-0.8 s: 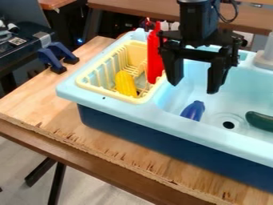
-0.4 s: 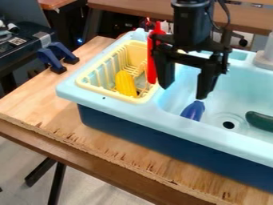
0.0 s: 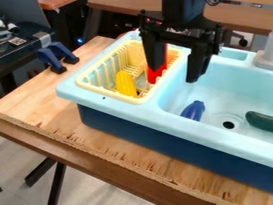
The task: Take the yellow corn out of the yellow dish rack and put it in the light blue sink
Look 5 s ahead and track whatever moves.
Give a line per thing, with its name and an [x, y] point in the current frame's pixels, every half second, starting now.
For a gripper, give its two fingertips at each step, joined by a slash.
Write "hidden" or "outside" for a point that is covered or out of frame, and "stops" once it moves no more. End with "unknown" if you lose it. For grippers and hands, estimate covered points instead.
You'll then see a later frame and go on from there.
yellow toy corn: [126, 86] [126, 86] [126, 86] [126, 86] [126, 86] [127, 85] [130, 76] [146, 63] [169, 66] [200, 91] [220, 100]
black robot gripper: [155, 69]/[191, 82] [98, 61]/[132, 67] [100, 71]/[133, 71] [110, 81]/[141, 80] [112, 89]/[143, 88] [115, 93]/[141, 94] [117, 85]/[142, 86] [133, 70]/[160, 71] [156, 71]/[183, 74] [187, 95]/[214, 99] [208, 104]/[233, 109]

